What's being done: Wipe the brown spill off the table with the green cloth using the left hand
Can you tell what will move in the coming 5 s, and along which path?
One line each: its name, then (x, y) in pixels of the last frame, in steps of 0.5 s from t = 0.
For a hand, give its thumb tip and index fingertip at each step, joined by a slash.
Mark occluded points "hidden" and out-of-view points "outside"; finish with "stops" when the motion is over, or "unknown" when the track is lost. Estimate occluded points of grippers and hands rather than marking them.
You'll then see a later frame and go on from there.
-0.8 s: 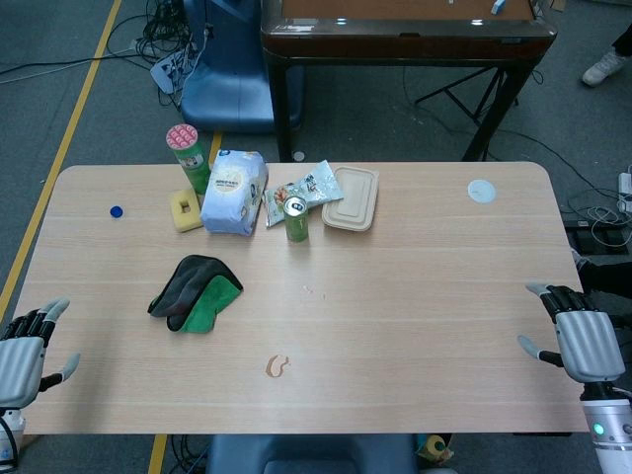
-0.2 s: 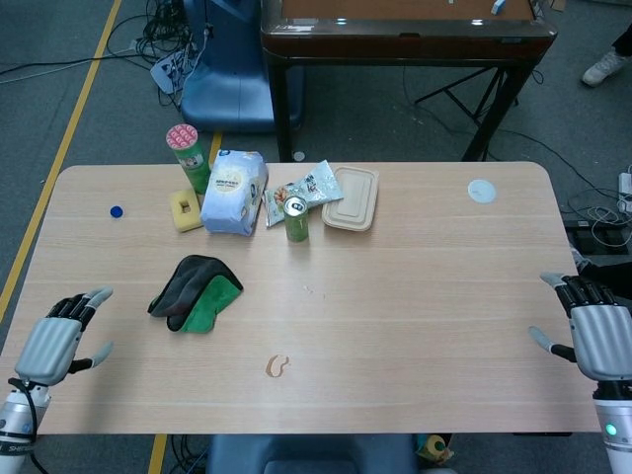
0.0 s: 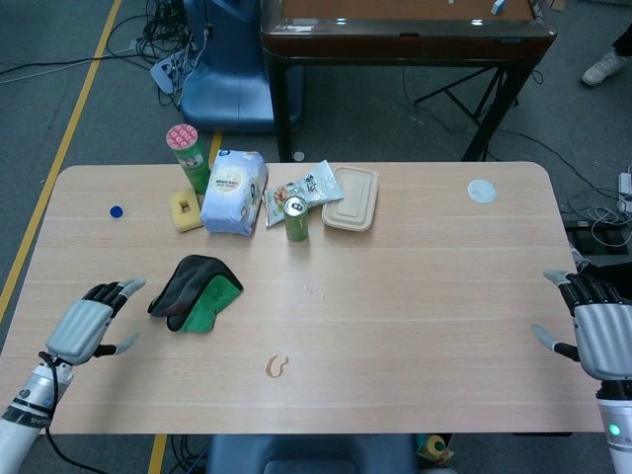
green and dark grey cloth: (196, 293) (196, 293) (196, 294) (196, 301) (198, 315) (216, 333) (255, 360) (272, 369) (252, 355) (250, 356) (269, 368)
left robot hand: (136, 334)/(145, 280) (167, 325)/(188, 276) (185, 318)/(214, 273) (190, 319)/(210, 285) (200, 325)/(206, 305) (221, 341)/(225, 322) (257, 370)/(265, 351) (274, 382)/(284, 365) (255, 369)/(266, 354) (256, 370)/(266, 357) (275, 383)/(287, 370)
right robot hand: (533, 326)/(544, 273) (538, 328)/(550, 275) (544, 331)/(557, 278) (550, 334)/(563, 282) (551, 334)/(564, 282) (550, 333)/(564, 281) (552, 335)/(566, 282) stops

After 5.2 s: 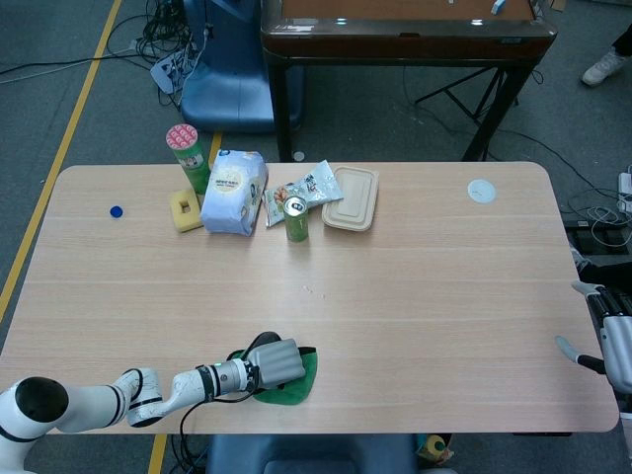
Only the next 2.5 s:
green and dark grey cloth: (275, 371) (248, 345) (244, 335) (234, 293) (228, 284) (227, 282)
left robot hand: (282, 386)/(294, 374) (254, 360)/(264, 347) (250, 350)/(259, 337) (235, 306)/(244, 287) (225, 290)/(247, 246) (183, 287)/(196, 234)
right robot hand: (556, 337)/(572, 283) (554, 334)/(569, 282) (552, 335)/(568, 282) (554, 335)/(569, 282) (552, 333)/(567, 281) (544, 330)/(557, 278)

